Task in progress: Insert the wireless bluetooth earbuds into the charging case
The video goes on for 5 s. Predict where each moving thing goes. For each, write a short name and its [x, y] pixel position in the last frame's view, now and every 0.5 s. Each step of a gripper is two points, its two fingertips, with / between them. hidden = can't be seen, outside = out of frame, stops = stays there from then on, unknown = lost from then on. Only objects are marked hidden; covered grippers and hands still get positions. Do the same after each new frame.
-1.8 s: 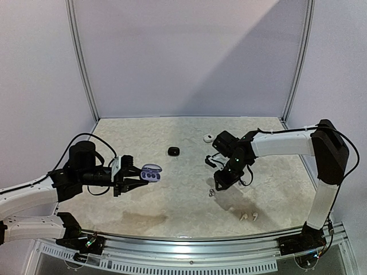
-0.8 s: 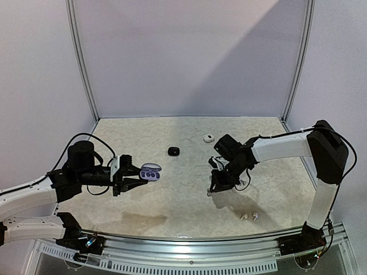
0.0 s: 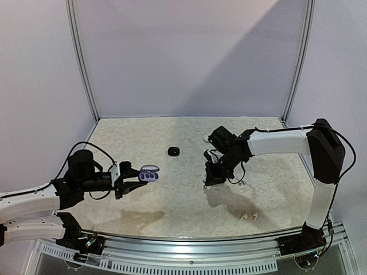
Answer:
purple charging case: [149, 174] [147, 158] [150, 149] [151, 146] [149, 145] [148, 143] [150, 147] [152, 151] stops
shiny purple earbud: [205, 184] [191, 159] [171, 140] [163, 132] [168, 135] [179, 155] [209, 190] [224, 210] [225, 217] stops
robot's left gripper: [146, 175]/[147, 182] [144, 159]/[148, 166] [147, 147]/[151, 154] [148, 146]/[152, 153] [146, 144]/[150, 150] [142, 140]/[147, 145] [149, 150]/[153, 155] stops
robot's right gripper: [206, 184]/[206, 184] [192, 160]/[192, 160] [171, 138]/[171, 139] [159, 133]/[159, 134] [167, 138]/[167, 138] [173, 143]/[173, 144] [209, 197]/[209, 197] [228, 214]/[228, 214] [225, 217]/[226, 217] [223, 217]/[227, 217] [221, 215]/[228, 215]

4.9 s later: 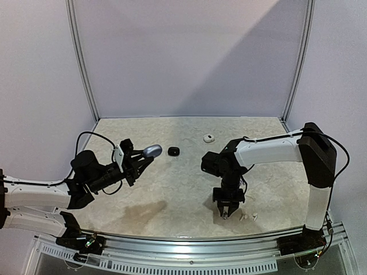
purple charging case: [153, 151] [153, 154] [158, 158] [163, 163] stops
robot's left gripper: [149, 152]/[153, 158] [149, 153]/[153, 159] [155, 159]/[157, 165] [163, 162]/[162, 170] [163, 164]/[162, 171] [163, 168]/[162, 175] stops
robot's right gripper: [222, 215]/[228, 216] [217, 206]/[236, 205] [193, 145]/[210, 130] [165, 167]/[170, 139] [162, 166]/[168, 139] [163, 163]/[171, 138] [165, 158]/[173, 135] [185, 150]/[184, 121] [227, 210]/[217, 200] [229, 217]/[221, 212] [228, 217]/[221, 214]

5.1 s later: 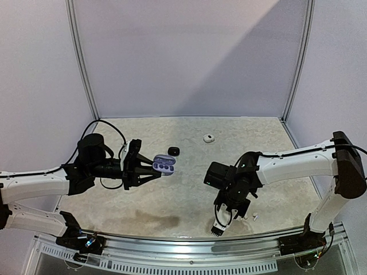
purple charging case: [164, 164] [164, 165] [164, 164] [164, 164] [163, 159] [161, 155] [161, 156] [162, 156] [162, 158] [161, 156] [160, 154]
shiny purple earbud: hidden hidden hidden hidden hidden [165, 146] [166, 155] [166, 158] [166, 161] [164, 159] [163, 156]
robot's left gripper: [161, 167]/[161, 174] [161, 168]/[161, 174] [161, 167]/[161, 174] [161, 167]/[161, 173] [160, 161]/[160, 168] [158, 157]/[159, 164] [159, 158]/[159, 165] [159, 159]/[160, 166] [159, 161]/[160, 168] [159, 159]/[160, 166] [157, 156]/[158, 162]
robot's right gripper: [227, 217]/[222, 214] [227, 216]/[224, 214] [226, 214]/[225, 214] [220, 209]/[220, 209] [189, 146]/[189, 146] [167, 142]/[167, 142] [169, 154]/[169, 154] [168, 155]/[168, 155] [169, 158]/[169, 158] [170, 164]/[171, 154] [213, 119]/[220, 111]

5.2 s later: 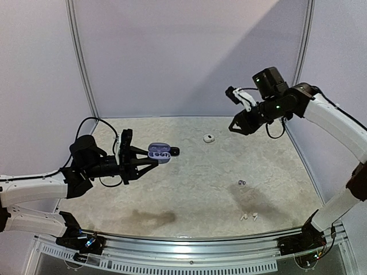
purple charging case: [159, 153] [158, 155] [158, 156] [159, 156] [159, 158] [160, 159] [160, 160] stops
shiny purple earbud: [163, 155] [162, 158] [162, 158] [162, 159] [163, 160] [163, 161] [163, 162] stops
shiny purple earbud: [242, 183] [242, 183] [243, 182] [243, 181] [243, 181] [240, 183] [237, 186] [234, 188] [230, 187] [226, 185] [225, 186]
robot's left gripper: [157, 156]/[158, 162] [156, 159]/[157, 165] [156, 159]/[157, 165] [156, 160]/[157, 166] [157, 161]/[158, 167] [157, 162]/[158, 168] [157, 163]/[158, 169] stops
robot's right gripper: [229, 129]/[235, 125] [237, 173]/[240, 168] [243, 182]/[244, 178] [244, 173]/[245, 170] [244, 177]/[246, 175] [244, 182]/[245, 180] [239, 186]/[240, 184] [236, 189]/[237, 188] [232, 188]/[234, 187] [225, 183]/[228, 181] [222, 183]/[225, 180]

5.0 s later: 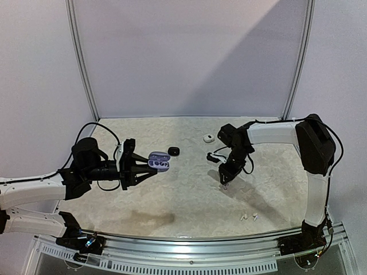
robot's right gripper: [222, 183]/[225, 181] [218, 175]/[223, 172] [217, 174]/[227, 172] [221, 180]/[229, 179] [223, 184]/[228, 183] [226, 185]/[228, 185] [223, 185]/[226, 185] [213, 173]/[218, 172] [217, 181]/[222, 179] [219, 179]/[224, 177] [219, 176]/[224, 174]

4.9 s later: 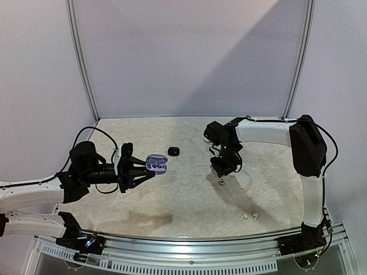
shiny purple earbud: [221, 183] [221, 183] [222, 184] [224, 186] [224, 186] [224, 186] [224, 187] [224, 189] [224, 196] [225, 203] [225, 207]
robot's right gripper: [220, 176]/[225, 174] [217, 176]/[217, 176] [224, 180]/[224, 180] [231, 189]/[231, 189] [227, 175]/[231, 173] [222, 177]/[224, 172] [224, 183]/[225, 179] [224, 187]/[226, 183] [224, 194]/[225, 190] [225, 201]/[226, 196] [226, 206]/[227, 202]

